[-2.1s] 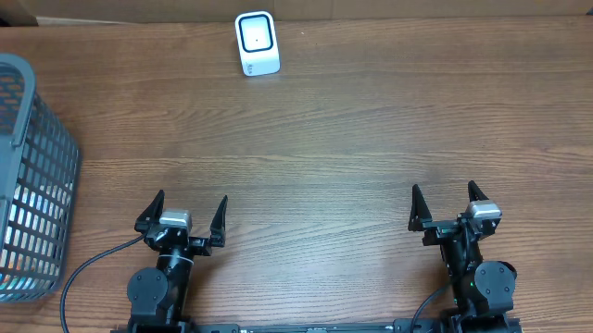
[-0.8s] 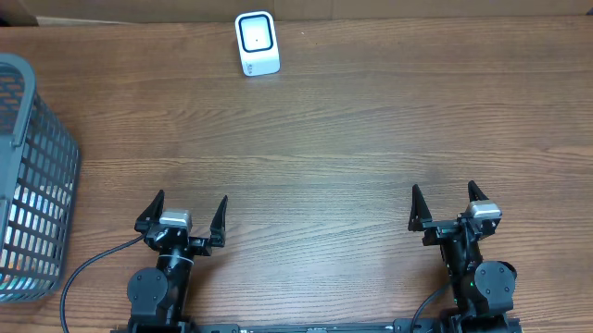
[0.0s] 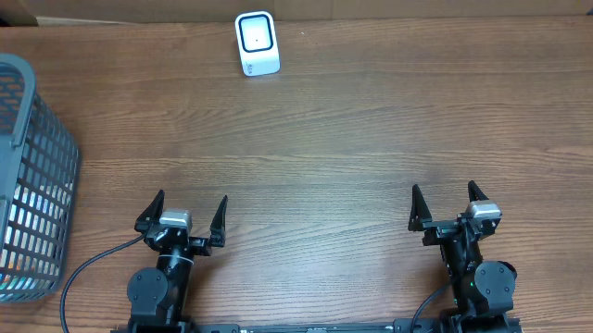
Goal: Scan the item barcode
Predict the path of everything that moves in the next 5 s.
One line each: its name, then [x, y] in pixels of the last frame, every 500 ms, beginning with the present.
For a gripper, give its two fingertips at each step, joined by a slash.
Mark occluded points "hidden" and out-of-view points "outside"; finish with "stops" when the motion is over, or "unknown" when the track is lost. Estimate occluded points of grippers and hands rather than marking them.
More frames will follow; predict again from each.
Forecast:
robot's left gripper: [166, 192]/[215, 197] [167, 192]/[217, 197] [170, 190]/[219, 197] [166, 188]/[217, 194] [166, 165]/[217, 170] [169, 111]/[223, 117] [27, 79]/[83, 46] outside outside outside outside/[25, 209]

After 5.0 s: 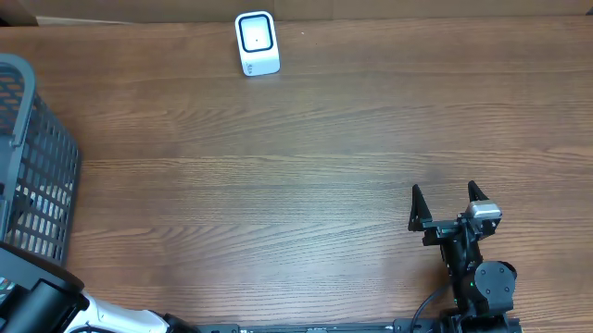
cream plastic pouch: hidden hidden hidden hidden hidden hidden hidden hidden [7, 192] [5, 169] [1, 139]
robot's left gripper: outside/[25, 209] outside/[32, 209] [16, 227]/[31, 210] [22, 217]/[23, 217] outside [4, 237]/[40, 203] [14, 234]/[45, 205] [27, 221]/[33, 215] [21, 214]/[24, 211] outside outside

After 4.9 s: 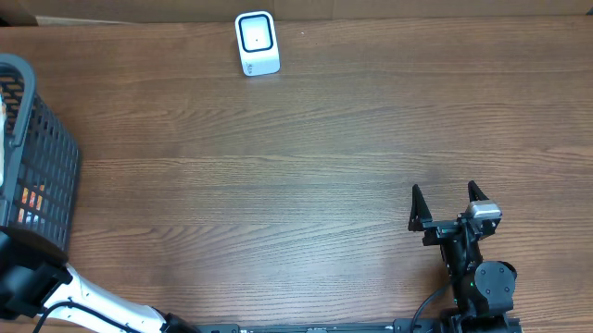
cream plastic pouch: [1, 139] [2, 141] [1, 131] [123, 97] [245, 108] [284, 144] [327, 167] [329, 190] stops
robot's left gripper: outside outside outside [119, 38]/[122, 37] [274, 87]/[276, 88] [299, 129]/[301, 129] [335, 146]/[343, 147] [312, 138]/[355, 143] [173, 55]/[229, 43] outside outside

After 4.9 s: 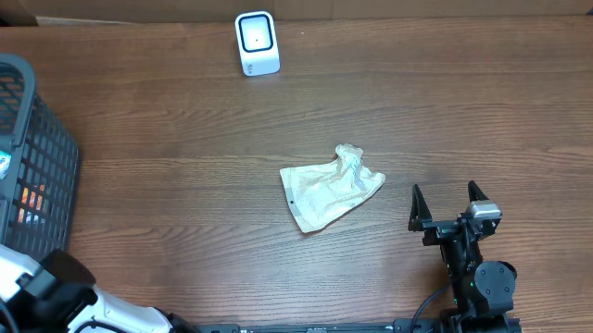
orange tissue pack: [31, 204] [31, 204] [31, 204] [31, 204] [31, 204] hidden [1, 142] [39, 54] [193, 86] [266, 166] [265, 172]
robot's left gripper: outside outside/[1, 174] [11, 230]/[38, 202] [16, 217]/[43, 197] [24, 214]/[45, 200] [38, 209]/[38, 209] outside [36, 59]/[36, 59] [190, 91]/[190, 91] [262, 162]/[262, 162] [255, 173]/[279, 168]

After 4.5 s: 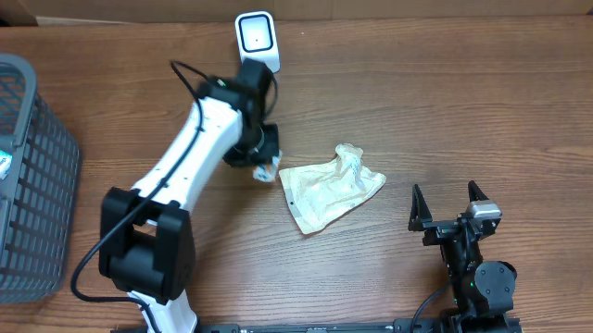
orange tissue pack: [266, 166] [265, 172] [264, 178] stops
robot's left gripper: [262, 162]/[262, 162] [255, 173]/[279, 168] [215, 121]/[245, 113] [49, 128]/[91, 96] outside outside outside outside/[10, 227] outside outside outside

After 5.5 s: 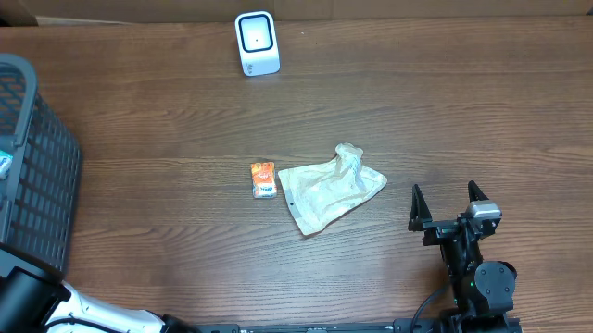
orange tissue pack: [263, 180] [263, 180] [263, 180] [263, 180] [263, 180] [263, 180] [263, 180] [263, 180] [265, 188] [266, 196] [268, 203]
teal packet: hidden hidden hidden [37, 206] [38, 211] [41, 222] [33, 215] [3, 126] [94, 120] [185, 114] [259, 111]
robot's left gripper: outside [17, 222]/[17, 221] [44, 205]/[44, 205] [19, 188]/[19, 187] [19, 227]/[54, 202] [37, 216]/[38, 216] [20, 207]/[21, 207] outside [116, 78]/[116, 78] [236, 141]/[236, 140] [253, 167]/[255, 166]

